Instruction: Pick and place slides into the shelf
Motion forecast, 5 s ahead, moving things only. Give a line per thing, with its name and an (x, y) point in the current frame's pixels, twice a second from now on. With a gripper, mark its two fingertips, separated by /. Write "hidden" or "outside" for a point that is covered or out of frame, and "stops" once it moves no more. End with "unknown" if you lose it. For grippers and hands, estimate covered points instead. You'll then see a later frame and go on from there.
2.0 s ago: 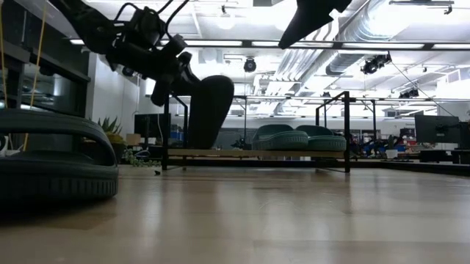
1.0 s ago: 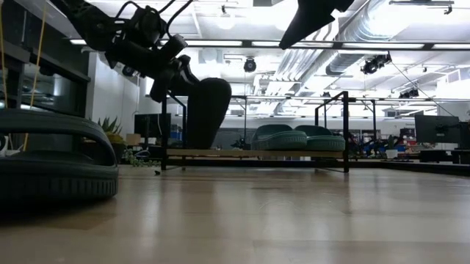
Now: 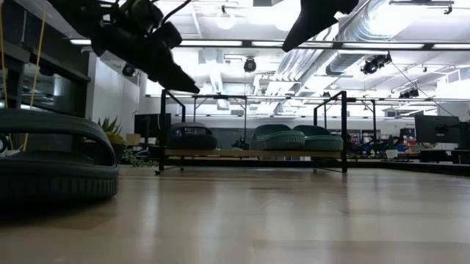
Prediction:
robot's left gripper: (195, 89)/(194, 86) (214, 51)/(211, 31) (176, 13)/outside (150, 10)/outside stops
robot's right gripper: (284, 50)/(285, 48) (267, 87)/(266, 85) (252, 99)/(250, 98) (247, 110)/(246, 109) (230, 119)/(232, 118) (219, 131)/(222, 130) (200, 139)/(204, 138) (187, 126)/(192, 125) (201, 142)/(205, 140) (190, 127)/(194, 125) (221, 129)/(224, 126)

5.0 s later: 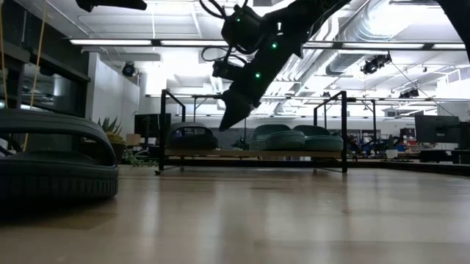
robot's right gripper: (221, 129)/(224, 126) (227, 139)/(229, 136) (212, 143)/(215, 141) (212, 144)/(215, 142) (221, 148)/(223, 146) (202, 119)/(201, 117) (174, 90)/(176, 88) (132, 88)/(135, 81) (106, 122)/(116, 101) (89, 128)/(103, 106) (93, 143)/(111, 117)

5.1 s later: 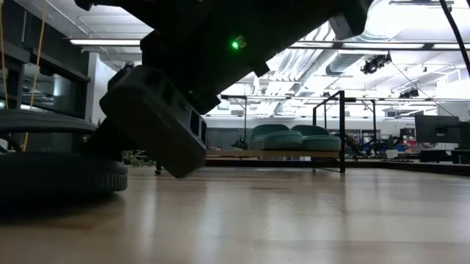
dark gray slide sandal: (57, 159) (58, 158) (63, 155) (111, 118) (160, 81) (207, 63) (231, 83) (237, 103) (231, 124) (228, 129) (228, 133)
robot's right gripper: (95, 143)/(113, 117) (98, 141)/(106, 131) (113, 140)/(113, 140) (163, 93)/(163, 93) (195, 66)/(195, 66) (225, 40)/(225, 40) (247, 63)/(247, 63) (250, 87)/(250, 87) (242, 107)/(242, 107) (237, 114)/(237, 114) (244, 123)/(244, 123)

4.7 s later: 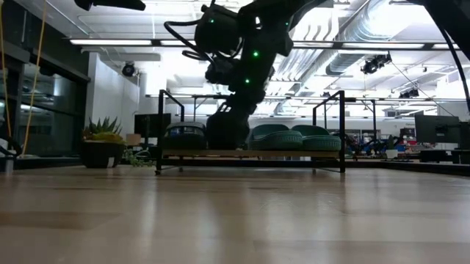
robot's left gripper: (147, 7)/(155, 0) (147, 7)/(155, 0) (147, 7)/(155, 0) (147, 7)/(155, 0) (147, 9)/(154, 3) (151, 8)/(154, 1) outside (170, 28)/(170, 21) (171, 27)/(173, 20) (169, 34)/(172, 28) (162, 40)/(165, 35)
robot's right gripper: (239, 116)/(239, 116) (243, 128)/(243, 128) (240, 130)/(244, 121) (242, 125)/(246, 114) (231, 109)/(235, 101) (215, 53)/(216, 56) (227, 16)/(225, 24) (274, 2)/(270, 10) (324, 10)/(320, 18) (329, 30)/(326, 36) (343, 14)/(337, 22)

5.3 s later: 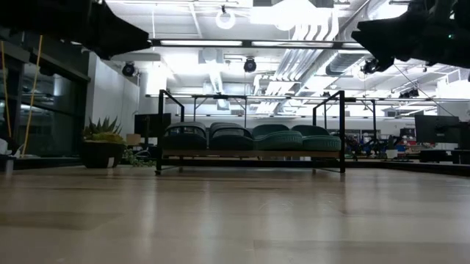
robot's left gripper: (153, 44)/(154, 40) (139, 45)/(138, 40) (128, 37)/(124, 30) (121, 37)/(116, 29) (121, 37)/(115, 29) (122, 43)/(116, 37) (119, 53)/(106, 50) stops
robot's right gripper: (354, 27)/(349, 34) (361, 25)/(355, 32) (359, 29)/(353, 37) (360, 29)/(354, 37) (359, 31)/(353, 38) (359, 31)/(353, 39) (364, 43)/(356, 49) (353, 68)/(349, 73) (352, 95)/(351, 98) (353, 101)/(351, 103) (353, 101)/(351, 103)

